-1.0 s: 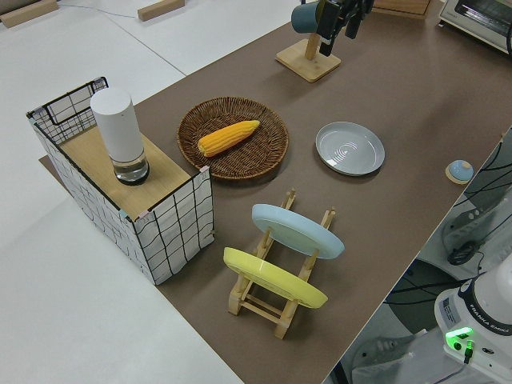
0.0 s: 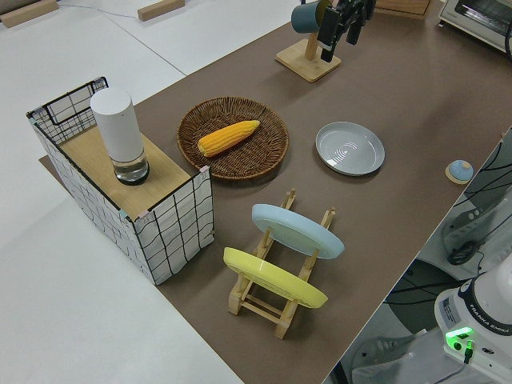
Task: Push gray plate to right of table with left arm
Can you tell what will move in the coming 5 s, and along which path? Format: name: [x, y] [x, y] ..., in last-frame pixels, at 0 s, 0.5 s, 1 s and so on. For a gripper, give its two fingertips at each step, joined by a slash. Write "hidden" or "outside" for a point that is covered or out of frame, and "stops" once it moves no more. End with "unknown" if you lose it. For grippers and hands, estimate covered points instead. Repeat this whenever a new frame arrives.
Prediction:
gray plate: [350, 149] [350, 149] [350, 149] [350, 149] [350, 149] [350, 149] [350, 149] [355, 147] [361, 145] [372, 138] [384, 127]
black robot gripper: [326, 60]/[351, 43] [326, 87]/[349, 68] [326, 114]/[347, 93] [334, 150]/[348, 132] [339, 173]/[348, 158] [341, 174]/[348, 162] [343, 176]/[349, 167] [347, 173]/[351, 166] [351, 169]/[355, 163] [362, 161]/[365, 156] [376, 150]/[379, 145]

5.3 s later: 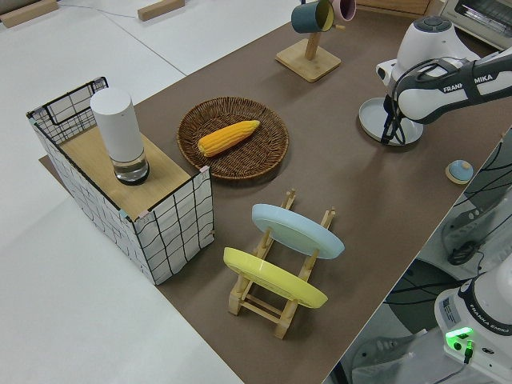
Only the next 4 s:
gray plate: [391, 122] [398, 115] [408, 107] [416, 100] [417, 94] [419, 89] stops
black robot gripper: [384, 144]/[387, 139] [393, 137]/[396, 132] [404, 129]/[408, 124] [413, 122]/[417, 117] [417, 120]/[423, 112] [421, 117]/[429, 106] [407, 112]/[414, 99] [376, 104]/[383, 90] [345, 96]/[352, 81]

